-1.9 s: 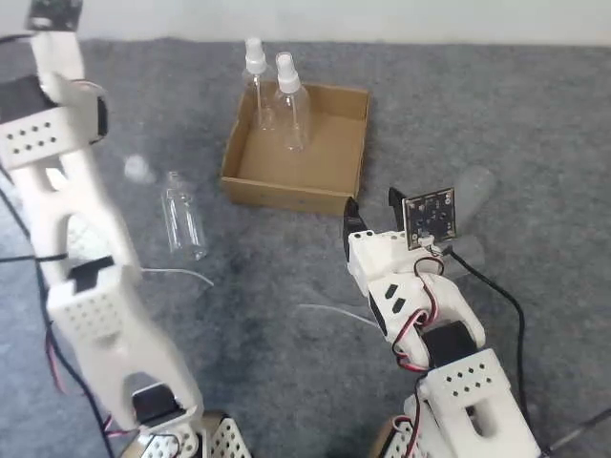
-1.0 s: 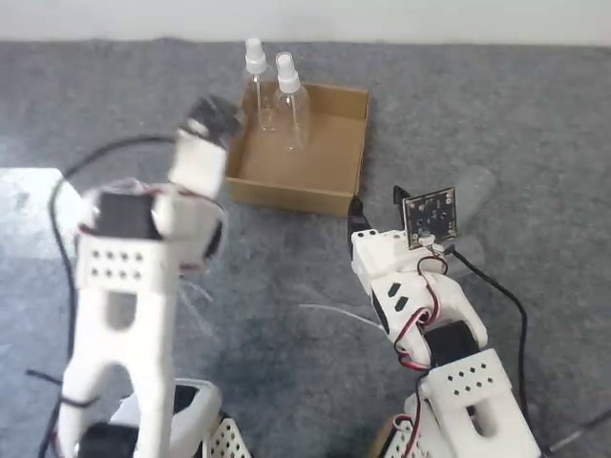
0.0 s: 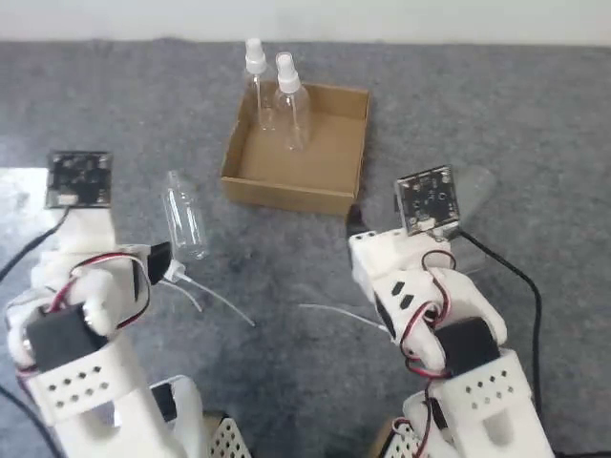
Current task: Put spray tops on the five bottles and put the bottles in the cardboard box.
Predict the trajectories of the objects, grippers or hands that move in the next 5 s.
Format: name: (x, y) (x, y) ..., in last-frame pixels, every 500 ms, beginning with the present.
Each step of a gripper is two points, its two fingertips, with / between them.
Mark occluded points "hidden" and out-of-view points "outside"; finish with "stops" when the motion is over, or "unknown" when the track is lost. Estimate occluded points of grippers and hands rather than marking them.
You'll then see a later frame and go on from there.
white spray top with tube: (186, 279) (186, 279) (186, 279) hidden hidden hidden (239, 275) (242, 268) (250, 264) (251, 262) (257, 264)
left gripper: (95, 246)/(170, 242) (64, 261)/(133, 243) (34, 274)/(96, 242) (16, 284)/(69, 247) (15, 284)/(66, 246) (15, 284)/(66, 245) (15, 284)/(66, 245) (15, 284)/(66, 245) (15, 284)/(66, 245) (15, 284)/(66, 245) (22, 281)/(75, 244)
right gripper: (354, 204)/(398, 195) (267, 236)/(306, 215) (195, 252)/(228, 225) (151, 271)/(179, 242) (153, 276)/(177, 247) (164, 276)/(184, 248) (189, 270)/(209, 245) (213, 267)/(229, 248) (227, 270)/(241, 253) (229, 268)/(241, 252) (235, 266)/(249, 250)

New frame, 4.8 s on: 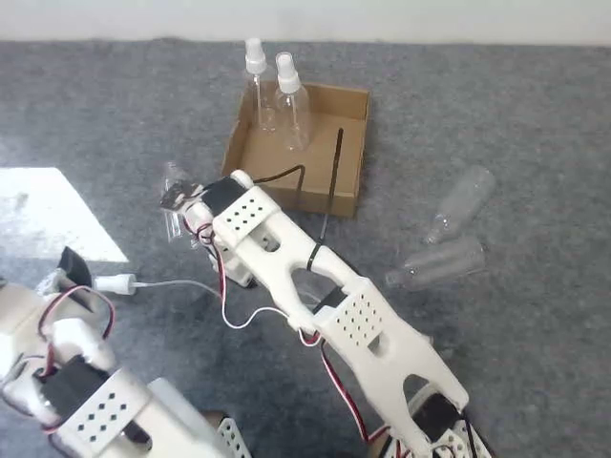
white spray top with tube: (251, 260) (265, 271) (280, 282) (294, 294) (306, 276) (318, 258) (327, 243) stops
clear plastic bottle: (181, 207) (181, 207) (181, 207) (181, 207) (181, 207) (181, 207) (181, 207) (181, 207) (177, 208) (157, 210) (141, 210)
left gripper: (15, 284)/(67, 245) (31, 277)/(88, 243) (47, 270)/(108, 241) (63, 262)/(129, 239) (89, 242)/(152, 225) (115, 222)/(175, 212) (137, 205)/(195, 201) (146, 201)/(199, 197) (151, 196)/(201, 196) (145, 191)/(194, 205) (137, 185)/(187, 209)
right gripper: (230, 265)/(243, 249) (242, 266)/(258, 251) (254, 267)/(274, 253) (266, 267)/(289, 255) (282, 251)/(307, 243) (297, 235)/(324, 230) (309, 222)/(338, 220) stops

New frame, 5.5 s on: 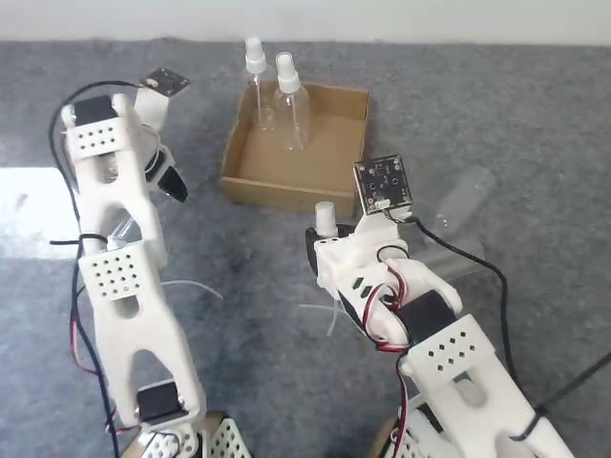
clear plastic bottle: (141, 210) (142, 209) (143, 209) (139, 203) (135, 200) (137, 203) (138, 203) (129, 206) (127, 208) stops
left gripper: (137, 181)/(183, 202) (139, 182)/(180, 202) (140, 182)/(177, 200) (139, 178)/(169, 192) (134, 174)/(175, 190) (119, 166)/(178, 178) (111, 165)/(171, 172) (117, 179)/(171, 189) (120, 175)/(167, 190) (120, 185)/(164, 216) (131, 192)/(166, 230)

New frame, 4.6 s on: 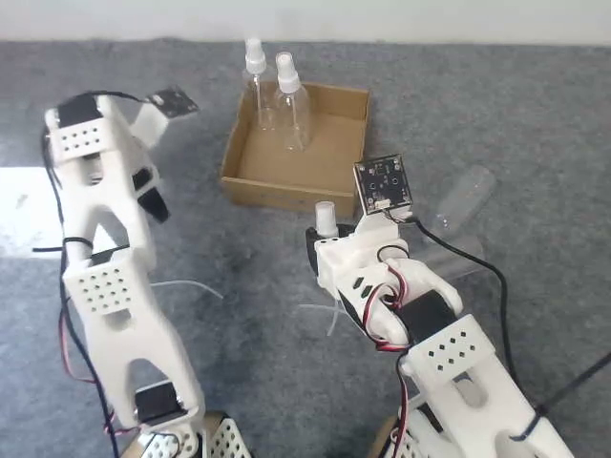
left gripper: (120, 188)/(163, 222) (134, 193)/(167, 232) (135, 190)/(170, 229) (142, 191)/(175, 232) (142, 189)/(161, 209) (131, 180)/(167, 209) (120, 188)/(154, 218) (122, 189)/(152, 219) (126, 186)/(154, 219) (129, 185)/(154, 221) (122, 192)/(151, 231)

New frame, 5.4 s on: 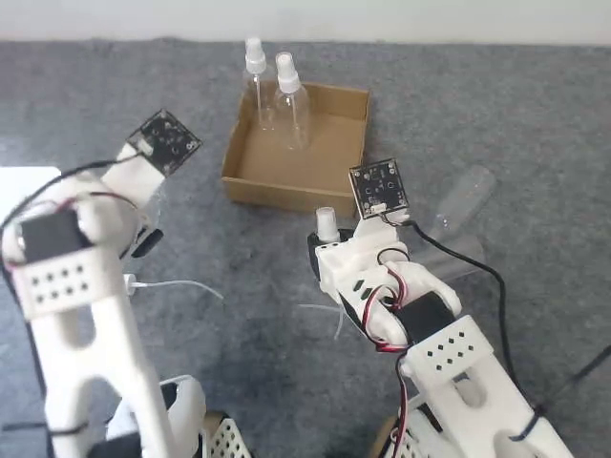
white spray top with tube: (331, 253) (331, 253) (333, 251) (335, 248) (340, 241) (345, 218) (330, 180) (287, 116) (243, 82) (249, 93) (253, 92)
clear plastic bottle: (115, 221) (119, 203) (146, 203) (174, 203) (198, 204) (220, 208) (240, 214) (251, 220) (259, 228) stops
left gripper: (117, 198)/(160, 232) (107, 190)/(160, 209) (128, 189)/(183, 199) (149, 188)/(206, 189) (171, 187)/(228, 183) (193, 187)/(248, 186) (215, 192)/(270, 195) (232, 196)/(286, 204) (244, 198)/(297, 214) stops
right gripper: (312, 234)/(340, 230) (312, 234)/(340, 230) (314, 231)/(342, 228) (317, 229)/(345, 226) (322, 222)/(352, 219) (327, 202)/(361, 198) (306, 166)/(348, 159) (259, 97)/(300, 85) (212, 62)/(249, 45) (220, 80)/(258, 63) (222, 78)/(262, 60)

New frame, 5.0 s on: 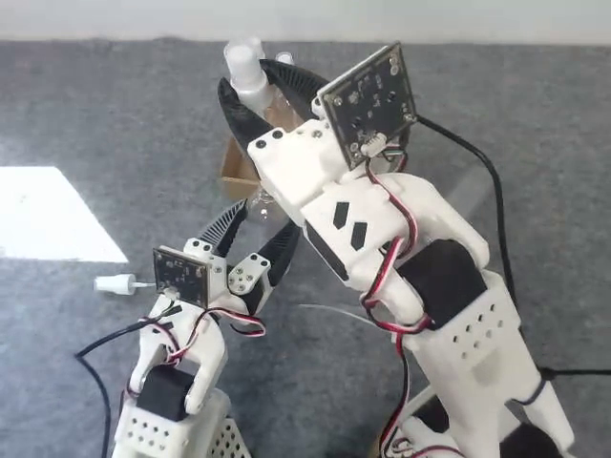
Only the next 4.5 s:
white spray top with tube: (253, 92) (259, 120) (266, 149) (272, 177) (273, 177) (275, 177) (276, 177) (265, 135) (242, 67) (253, 54)
clear plastic bottle: (260, 230) (260, 230) (260, 230) (260, 230) (261, 230) (262, 229) (264, 229) (262, 192) (250, 126) (260, 108)
left gripper: (247, 199)/(299, 217) (247, 199)/(299, 217) (247, 199)/(299, 217) (247, 199)/(299, 217) (247, 198)/(299, 215) (247, 197)/(299, 214) (247, 196)/(300, 213) (238, 158)/(298, 174) (221, 98)/(280, 101) (235, 82)/(288, 82)
right gripper: (222, 78)/(262, 60) (232, 107)/(270, 90) (242, 136)/(278, 121) (251, 165)/(286, 151) (286, 176)/(322, 163) (320, 187)/(358, 176) (355, 198)/(394, 188) (358, 204)/(393, 199) (369, 195)/(404, 191) (371, 193)/(406, 190)

